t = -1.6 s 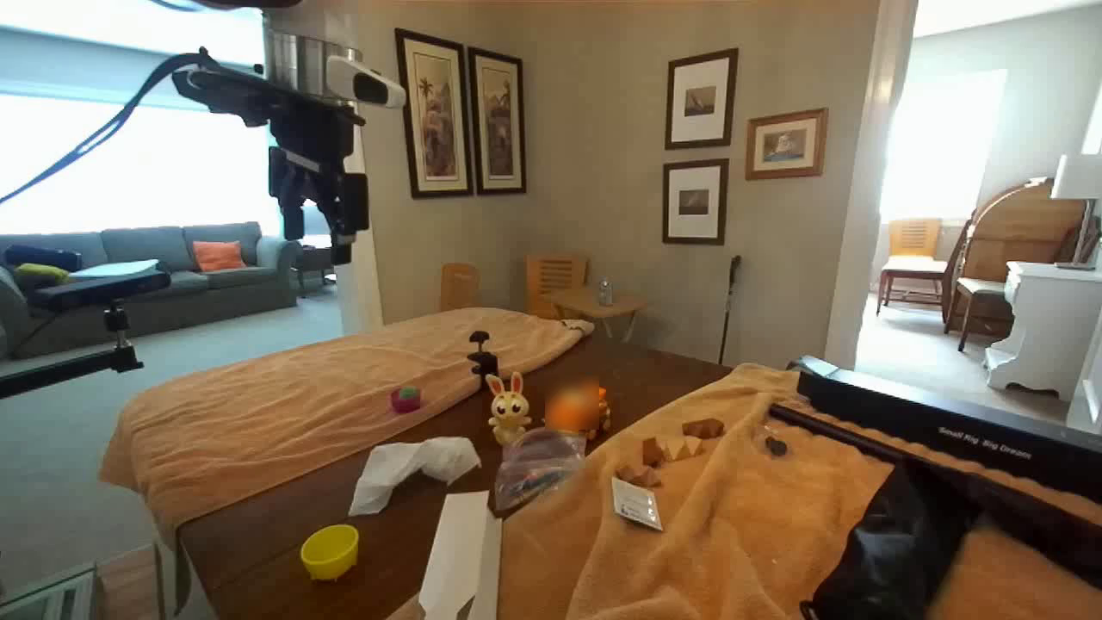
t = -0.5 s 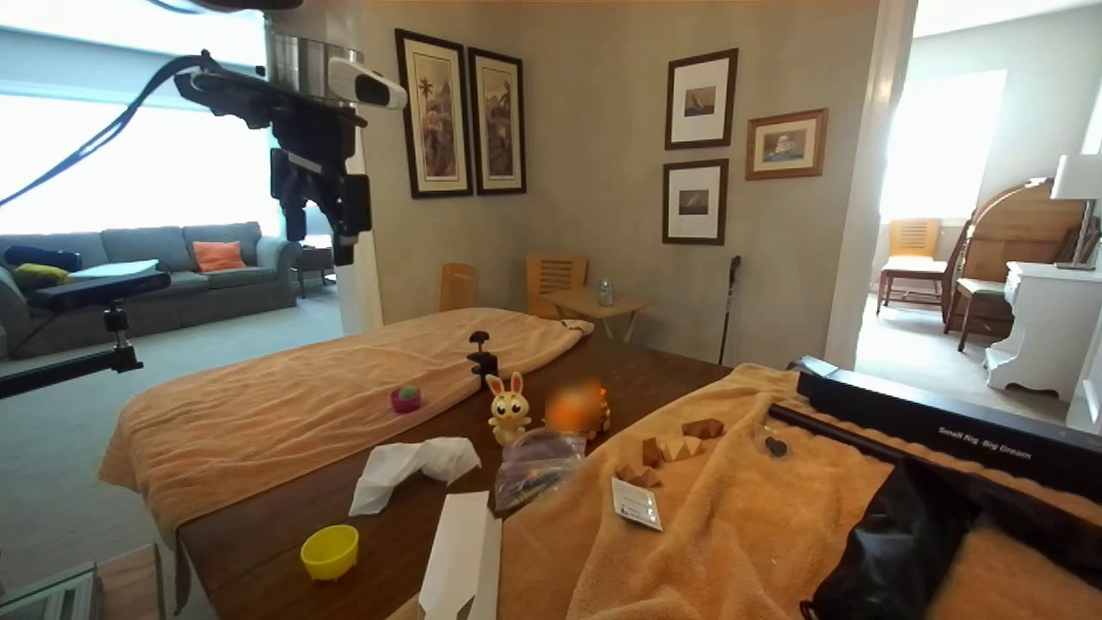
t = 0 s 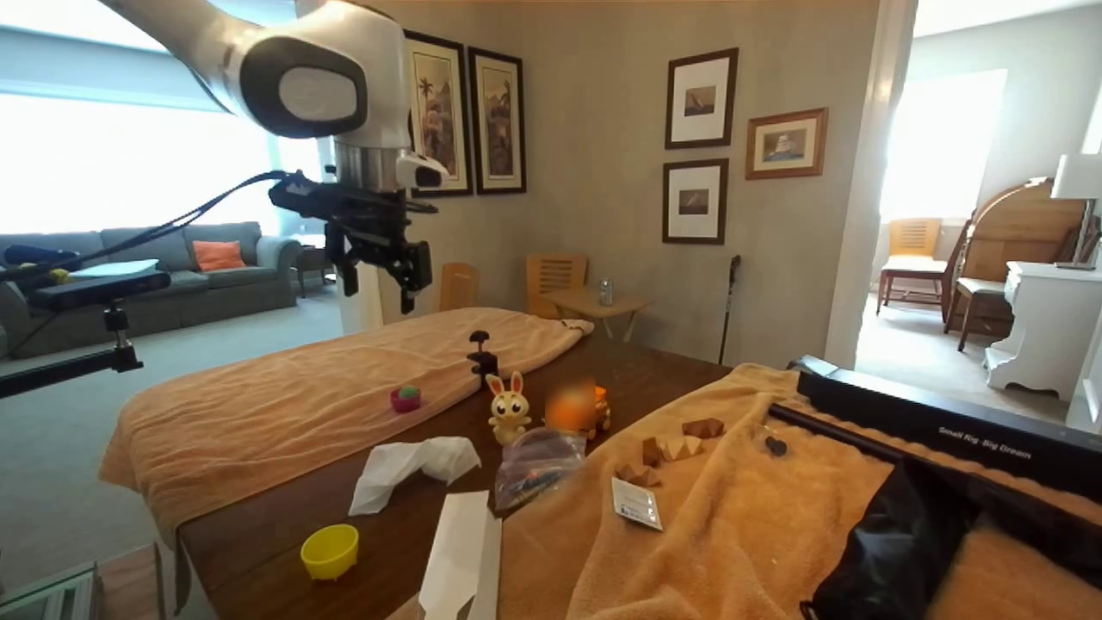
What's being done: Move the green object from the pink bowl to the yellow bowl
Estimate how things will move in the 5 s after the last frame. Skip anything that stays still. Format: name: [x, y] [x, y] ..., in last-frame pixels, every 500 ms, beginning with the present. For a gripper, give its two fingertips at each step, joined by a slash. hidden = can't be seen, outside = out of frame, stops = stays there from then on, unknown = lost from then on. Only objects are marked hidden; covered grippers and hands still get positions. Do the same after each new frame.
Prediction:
gripper: [407, 310]/[356, 294] [395, 331]/[346, 314] [403, 332]/[353, 318] [416, 347]/[369, 336] [428, 359]/[382, 351] [432, 368]/[386, 364] [428, 373]/[382, 370] [426, 375]/[380, 373] [427, 378]/[381, 377] [428, 383]/[383, 382] [432, 385]/[386, 384]

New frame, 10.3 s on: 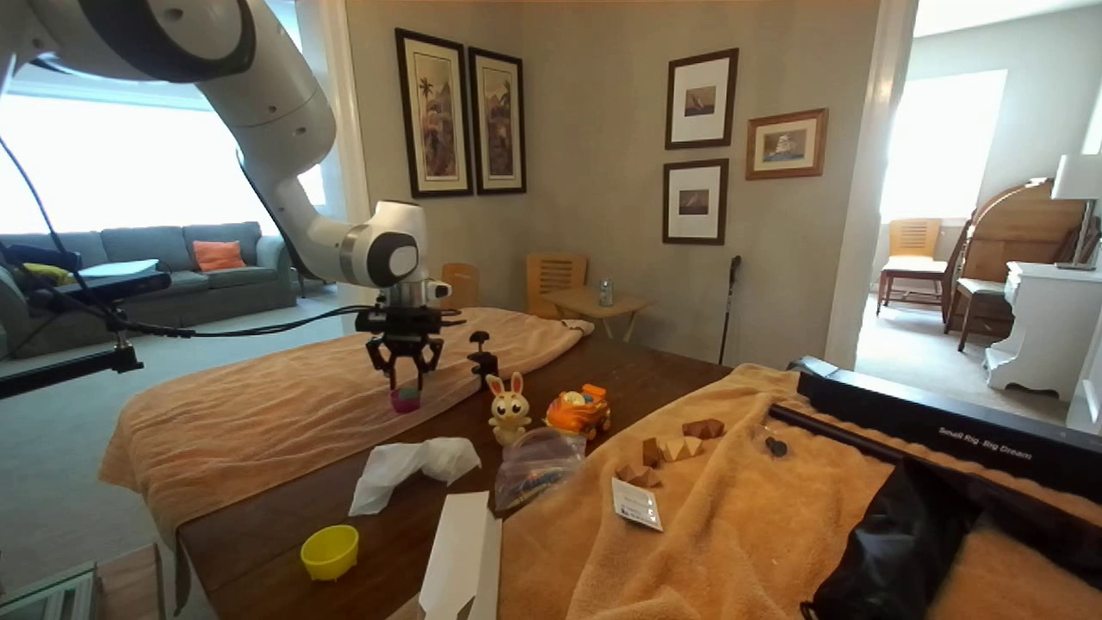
green spiky ball: [408, 394] [408, 394] [408, 394] [408, 394] [406, 391] [403, 384] [390, 364] [375, 341] [339, 365] [302, 393] [300, 431]
gripper: [420, 386]/[395, 386] [421, 388]/[396, 388] [415, 389]/[403, 389] [409, 389]/[409, 389] [406, 384]/[406, 384] [403, 373]/[402, 373] [394, 350]/[394, 350] [377, 329]/[376, 329] [343, 342]/[342, 342] [307, 374]/[306, 374] [307, 411]/[306, 411]

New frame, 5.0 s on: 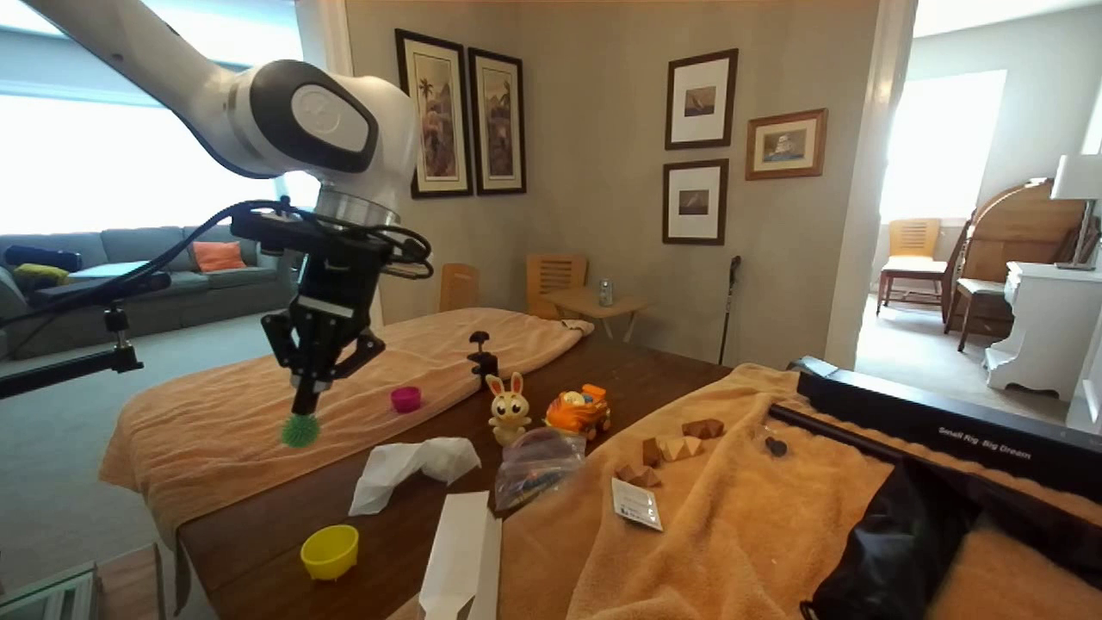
green spiky ball: [300, 431] [301, 452] [306, 471] [315, 486] [316, 497] [315, 507] [318, 513] [328, 545] stops
gripper: [307, 411]/[306, 411] [307, 432]/[306, 432] [310, 455]/[310, 455] [321, 468]/[320, 468] [326, 479]/[325, 479] [323, 489]/[322, 489] [324, 493]/[323, 493] [333, 493]/[324, 491] [361, 488]/[311, 477] [442, 393]/[380, 385] [492, 319]/[444, 312]

